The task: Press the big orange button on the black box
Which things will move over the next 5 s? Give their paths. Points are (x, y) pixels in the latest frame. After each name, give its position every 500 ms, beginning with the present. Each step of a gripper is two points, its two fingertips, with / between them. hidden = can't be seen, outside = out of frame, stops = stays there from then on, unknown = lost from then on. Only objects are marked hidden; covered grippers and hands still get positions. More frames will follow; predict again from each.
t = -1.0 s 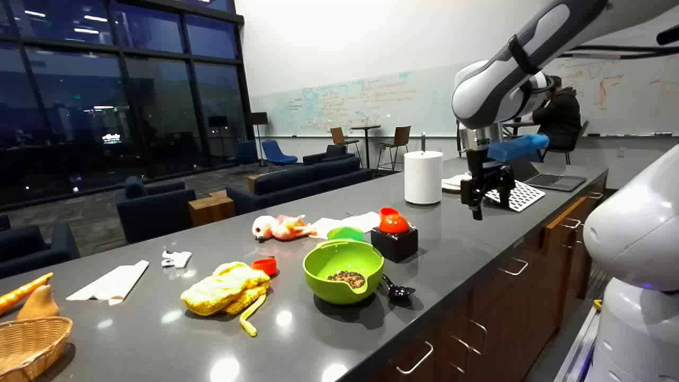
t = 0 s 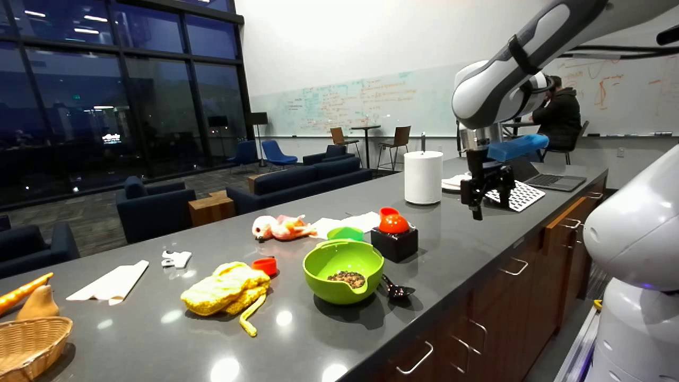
gripper: (503, 209)/(479, 220) (503, 209)/(479, 220) (484, 202)/(463, 214) (454, 187)/(439, 198) (423, 185)/(408, 194) (421, 186)/(406, 196) (420, 192)/(405, 201) (412, 195)/(398, 201) (402, 194)/(390, 201) (396, 201)/(388, 206) (392, 207)/(391, 208)

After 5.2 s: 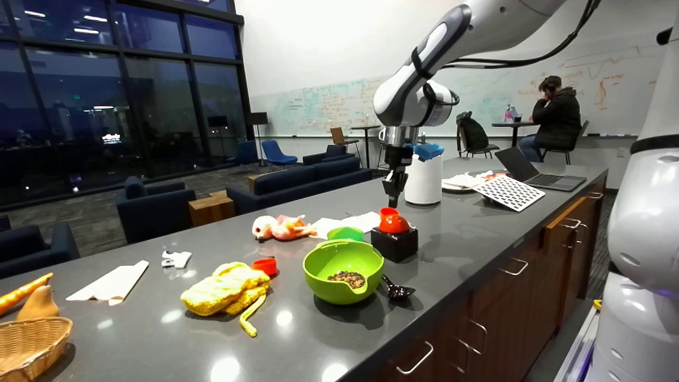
gripper: (393, 208)/(392, 208) (395, 215)/(395, 215) (395, 218)/(395, 218) (394, 218)/(394, 218) (394, 218)/(394, 218) (394, 218)/(393, 218) (393, 218)/(393, 218) (394, 217)/(394, 217) (397, 215)/(397, 216) (406, 208)/(406, 208) (421, 187)/(417, 189)

